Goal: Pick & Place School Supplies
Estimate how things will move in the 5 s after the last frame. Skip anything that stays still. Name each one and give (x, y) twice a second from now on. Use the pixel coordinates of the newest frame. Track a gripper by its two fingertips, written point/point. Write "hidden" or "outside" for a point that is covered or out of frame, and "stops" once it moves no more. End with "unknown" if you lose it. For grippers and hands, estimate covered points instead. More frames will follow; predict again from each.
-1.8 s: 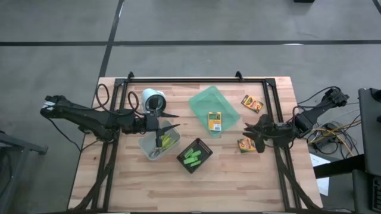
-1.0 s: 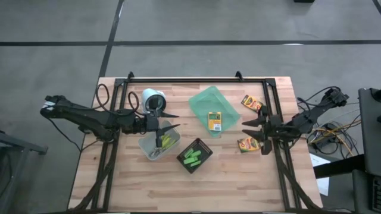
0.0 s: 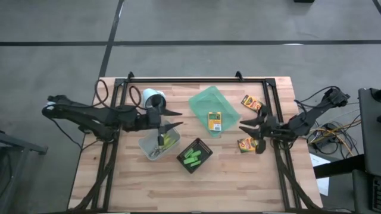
robot's left gripper: (183, 114)/(184, 122) (203, 113)/(202, 121) (210, 114)/(210, 121) (212, 114)/(211, 121) (212, 114)/(211, 121) (214, 116)/(213, 123) (222, 125)/(221, 131) stops
robot's right gripper: (240, 127)/(240, 123) (240, 121)/(240, 120) (257, 108)/(257, 108) (257, 120)/(257, 120) (258, 122)/(258, 122) (256, 116)/(256, 116) (257, 127)/(257, 127) (258, 137)/(258, 137) (252, 141)/(252, 141) (250, 145)/(250, 145) (246, 146)/(246, 146)

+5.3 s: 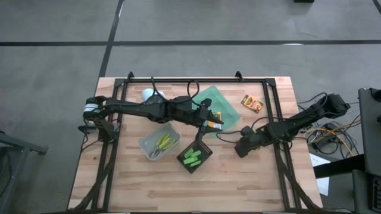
yellow crayon box: (249, 144) (249, 146) (248, 147) (247, 151) (245, 154) (246, 155) (245, 156) (243, 158) (241, 160) stops
robot's right gripper: (242, 148)/(242, 148) (243, 158)/(243, 158) (244, 150)/(244, 150) (246, 152)/(246, 152) (244, 159)/(244, 159) (242, 153)/(242, 153) (245, 152)/(245, 152) (243, 154)/(243, 154) (240, 158)/(240, 158) (236, 159)/(236, 159) (229, 146)/(229, 146)

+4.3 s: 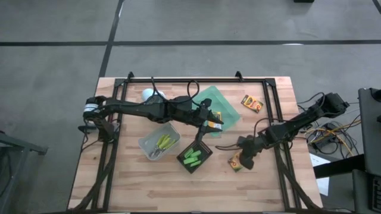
robot's left gripper: (223, 123)/(222, 130) (223, 123)/(222, 130) (223, 124)/(222, 131) (222, 125)/(222, 130) (224, 124)/(223, 130) (226, 132)/(226, 137) (234, 145)/(235, 149) (239, 149)/(241, 153) (241, 151)/(243, 155) (245, 144)/(245, 150) (241, 140)/(241, 145)
robot's right gripper: (240, 159)/(240, 159) (228, 151)/(228, 151) (237, 144)/(237, 144) (247, 155)/(247, 155) (243, 158)/(243, 158) (247, 158)/(247, 158) (246, 163)/(246, 163) (244, 167)/(244, 167) (244, 169)/(244, 169) (243, 167)/(243, 167) (240, 165)/(240, 165)

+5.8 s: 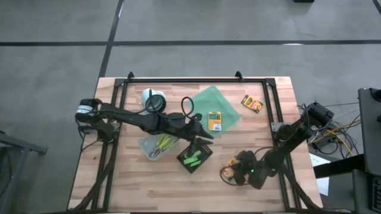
yellow crayon box: (233, 168) (221, 177) (212, 181) (211, 182) (211, 175) (211, 174) (211, 174) (210, 174) (210, 185) (206, 196) (207, 193)
robot's left gripper: (213, 138)/(213, 143) (213, 142)/(212, 147) (211, 145)/(209, 153) (210, 149)/(208, 157) (208, 147)/(206, 155) (207, 141)/(206, 149) (204, 145)/(204, 152) (203, 146)/(203, 153) stops
robot's right gripper: (231, 168)/(231, 168) (221, 175)/(221, 175) (212, 179)/(212, 178) (209, 181)/(209, 181) (211, 171)/(211, 170) (216, 171)/(216, 171) (214, 174)/(214, 174) (210, 173)/(210, 173) (212, 186)/(212, 186) (208, 196)/(208, 196) (206, 190)/(206, 190)

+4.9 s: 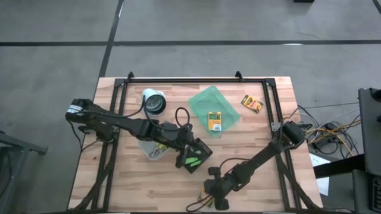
robot's left gripper: (202, 148)/(202, 156) (202, 148)/(202, 156) (195, 159)/(196, 164) (192, 165)/(195, 169) (190, 173)/(194, 177) (190, 185)/(194, 189) (190, 187)/(194, 191) (194, 186)/(198, 190) (197, 188)/(200, 192) (198, 186)/(202, 189) (195, 186)/(199, 190)
robot's right gripper: (208, 191)/(208, 191) (208, 185)/(208, 185) (212, 179)/(212, 179) (220, 180)/(220, 180) (217, 189)/(217, 189) (217, 187)/(217, 187) (209, 196)/(209, 196) (210, 192)/(210, 192) stops

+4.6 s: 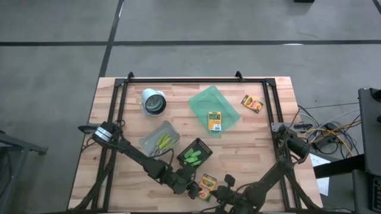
robot's left gripper: (197, 186)/(201, 189) (195, 186)/(199, 190) (196, 185)/(200, 189) (198, 184)/(202, 188) (199, 198)/(199, 205) (193, 197)/(191, 204) (203, 192)/(201, 200) (209, 188)/(209, 196) (206, 184)/(206, 191) (205, 186)/(205, 194) (205, 190)/(205, 198)

